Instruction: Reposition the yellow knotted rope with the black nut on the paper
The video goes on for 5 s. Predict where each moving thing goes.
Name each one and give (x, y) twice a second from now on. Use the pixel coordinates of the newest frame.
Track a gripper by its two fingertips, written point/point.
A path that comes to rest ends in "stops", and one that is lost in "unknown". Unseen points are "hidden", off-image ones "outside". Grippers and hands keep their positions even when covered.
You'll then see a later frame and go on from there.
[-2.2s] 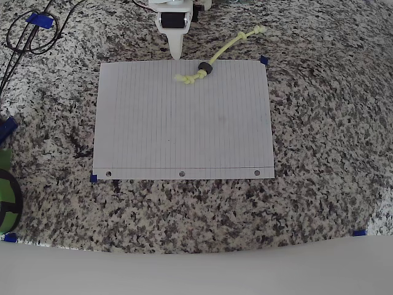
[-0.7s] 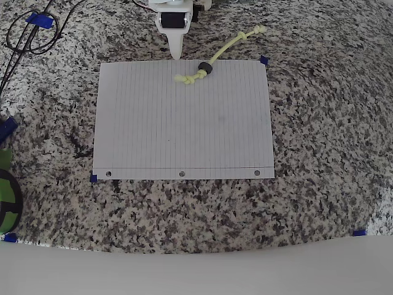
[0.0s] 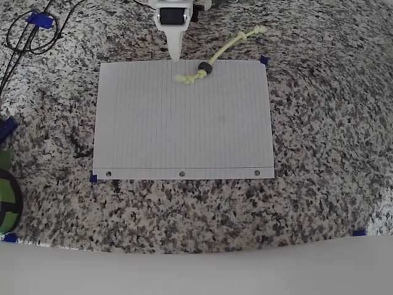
yellow knotted rope with black nut: (218, 57) (218, 57) (218, 57) (218, 57) (219, 56) (220, 56) (221, 56) (186, 60) (128, 66) (69, 72) (84, 79)
white and green gripper: (176, 60)/(176, 61) (176, 65)/(176, 68) (180, 69)/(181, 76) (184, 73)/(185, 84) (186, 75)/(187, 86) (187, 75)/(188, 84) (188, 75)/(188, 82) (155, 73)/(154, 76) (99, 68)/(96, 68) (44, 63)/(39, 60) (76, 72)/(79, 72)

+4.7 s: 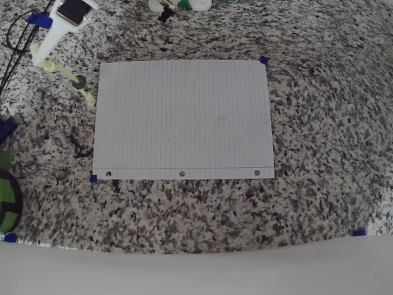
yellow knotted rope with black nut: (63, 73) (97, 84) (141, 86) (162, 85) (179, 89) (186, 96) stops
white and green gripper: (39, 65)/(35, 63) (100, 76)/(109, 78) (165, 81)/(176, 81) (190, 77)/(201, 76) (206, 75)/(220, 72) (195, 77)/(213, 76) (167, 88)/(176, 93) (142, 107)/(145, 113) (136, 106)/(143, 113) (134, 105)/(142, 113) (133, 107)/(138, 112)

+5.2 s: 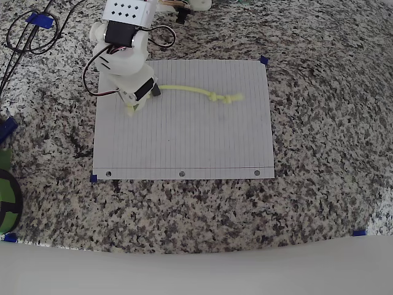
yellow knotted rope with black nut: (182, 95) (138, 95) (95, 95) (70, 64) (90, 62) (120, 68) (104, 59) (98, 65) (131, 75) (159, 81) (173, 83)
white and green gripper: (133, 108)/(136, 111) (95, 92)/(96, 93) (57, 76)/(56, 74) (39, 46)/(36, 43) (63, 42)/(67, 42) (97, 47)/(109, 50) (80, 36)/(88, 38) (71, 45)/(80, 49) (125, 59)/(138, 62) (186, 67)/(202, 66) (200, 64)/(221, 61)

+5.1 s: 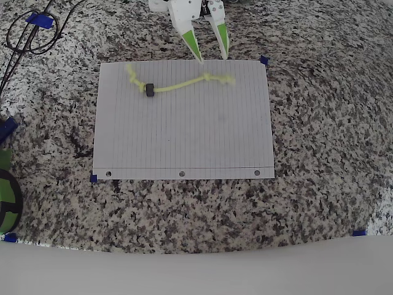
white and green gripper: (203, 64)/(225, 60) (190, 61)/(211, 59) (167, 56)/(175, 56) (167, 52)/(168, 54) (173, 55)/(173, 57) (172, 60)/(172, 62) stops

